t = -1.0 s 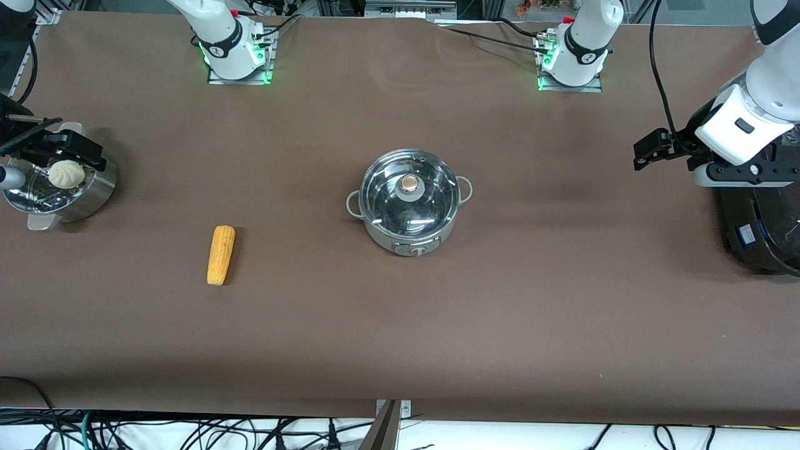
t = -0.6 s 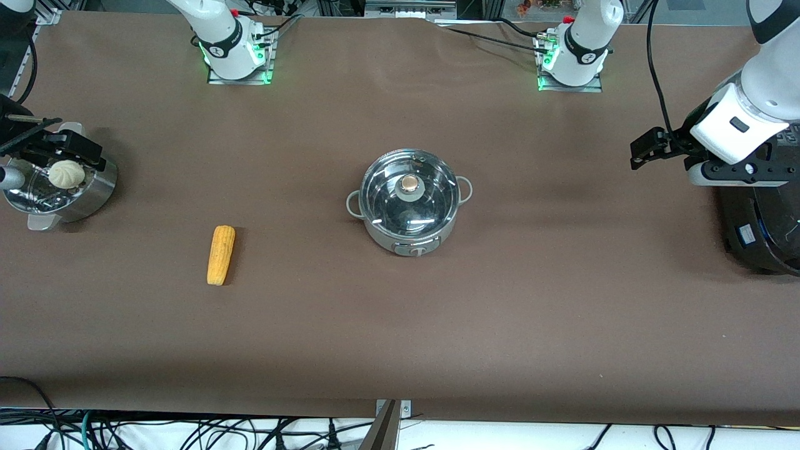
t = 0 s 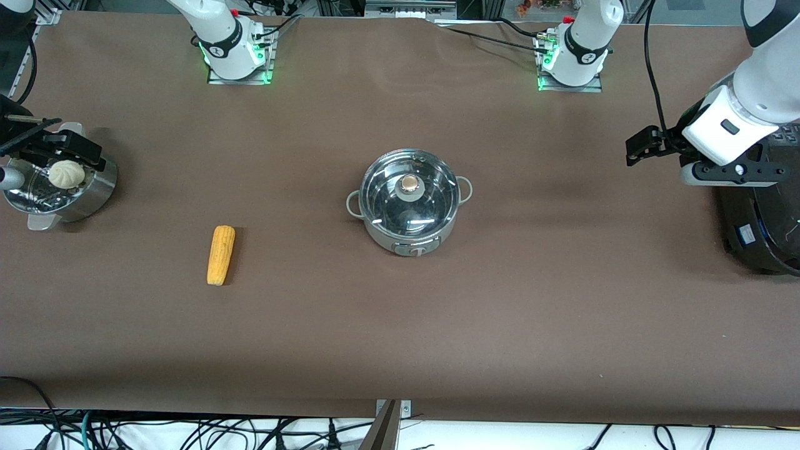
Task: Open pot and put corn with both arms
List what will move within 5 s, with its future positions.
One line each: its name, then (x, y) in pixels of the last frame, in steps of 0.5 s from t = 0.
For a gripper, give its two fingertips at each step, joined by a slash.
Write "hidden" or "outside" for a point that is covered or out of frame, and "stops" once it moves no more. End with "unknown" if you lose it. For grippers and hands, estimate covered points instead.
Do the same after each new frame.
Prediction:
yellow corn cob: (221, 255) (221, 255) (221, 255) (221, 255) (221, 255) (219, 255) (227, 253) (276, 236) (325, 220) (369, 209) (402, 212)
round glass lid with knob: (409, 193) (409, 193) (409, 193) (409, 193) (409, 193) (409, 193) (417, 193) (486, 198) (554, 203) (600, 212) (584, 233)
robot's left gripper: (630, 160)/(679, 162) (622, 160)/(671, 162) (537, 144)/(585, 150) (409, 167)/(450, 169) (391, 184)/(429, 186) (388, 180)/(423, 182) (400, 183)/(419, 184) (422, 169)/(443, 169) (538, 162)/(563, 162) (611, 214)/(633, 218) (583, 224)/(602, 229)
robot's right gripper: (49, 163)/(101, 167) (58, 170)/(108, 174) (82, 184)/(129, 187) (148, 230)/(186, 233) (198, 243)/(230, 244) (211, 246)/(233, 246) (217, 246)/(233, 246) (232, 243)/(235, 243) (301, 228)/(303, 228) (380, 200)/(381, 200) (405, 207)/(407, 207)

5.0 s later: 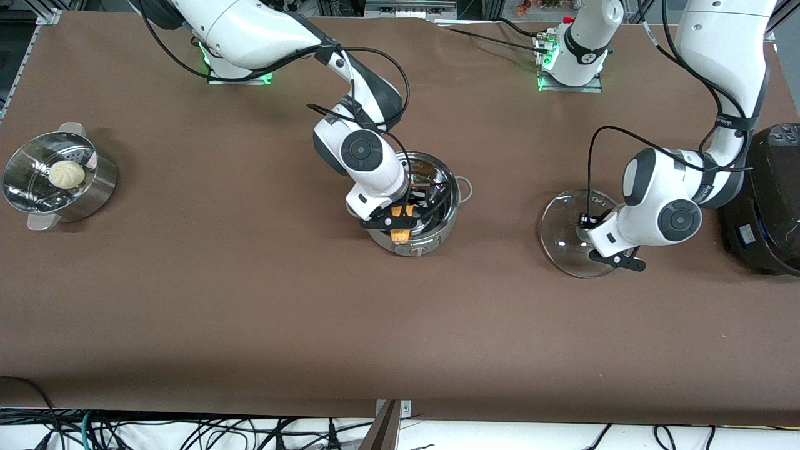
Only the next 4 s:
robot's left gripper: (583, 224)/(602, 229) (592, 212)/(630, 221) (645, 177)/(695, 184) (671, 169)/(724, 171) (653, 159)/(705, 163) stops
robot's right gripper: (405, 207)/(407, 207) (395, 208)/(415, 208) (388, 207)/(422, 206) (340, 221)/(377, 224) (206, 244)/(247, 258) (135, 256)/(176, 267) (69, 215)/(110, 230) (18, 174)/(71, 178) (26, 170)/(78, 173)

